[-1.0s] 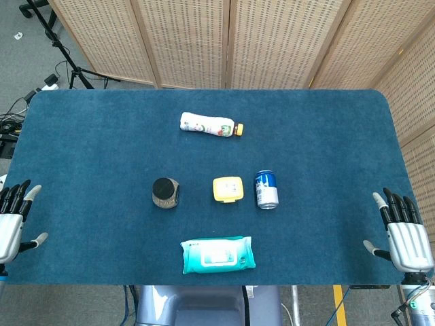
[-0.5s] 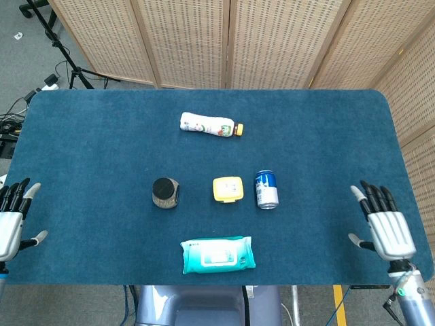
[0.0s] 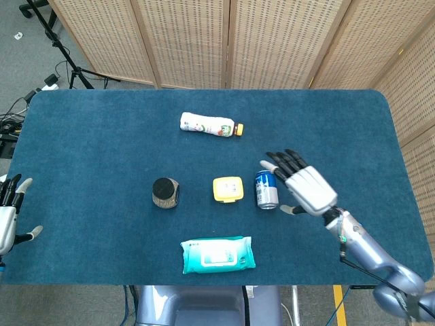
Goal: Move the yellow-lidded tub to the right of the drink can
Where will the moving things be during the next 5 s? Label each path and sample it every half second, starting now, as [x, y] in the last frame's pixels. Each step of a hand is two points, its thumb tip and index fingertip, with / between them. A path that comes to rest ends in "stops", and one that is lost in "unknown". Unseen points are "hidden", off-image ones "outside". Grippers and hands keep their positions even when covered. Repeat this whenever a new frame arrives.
yellow-lidded green tub: [228, 190] [228, 190] [228, 190] [228, 190] [222, 184] [276, 164] [300, 180] [306, 190] [307, 192] [307, 192] [303, 188]
left robot hand: [41, 227]/[31, 179] [38, 225]/[25, 177] [35, 224]/[22, 176] [35, 224]/[21, 176] [33, 224]/[20, 176] [35, 225]/[22, 177] [39, 227]/[28, 179] [41, 227]/[30, 179] [40, 228]/[29, 180] stops
right robot hand: [281, 206]/[261, 162] [233, 211]/[205, 171] [234, 212]/[209, 173] [236, 211]/[214, 173] [222, 199]/[211, 168] [275, 179]/[267, 147] [302, 195]/[293, 161] [314, 206]/[300, 166] [323, 211]/[310, 169] [313, 208]/[304, 177] [296, 199]/[301, 182]

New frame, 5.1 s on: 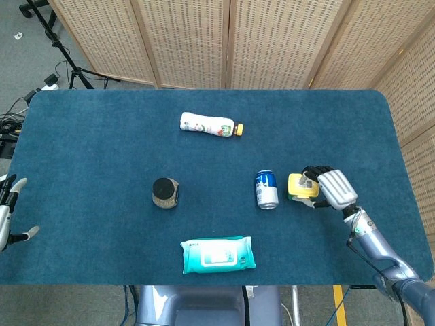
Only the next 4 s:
yellow-lidded green tub: [302, 187] [312, 199] [315, 200] [315, 200] [315, 200] [315, 199] [314, 199] [319, 211] [324, 223]
right robot hand: [294, 198]/[301, 182] [305, 208]/[311, 191] [320, 208]/[311, 180] [324, 214]/[318, 170] [314, 221]/[307, 178] [309, 212]/[306, 183] [310, 211]/[307, 183] [318, 218]/[311, 192] [322, 229]/[313, 205]

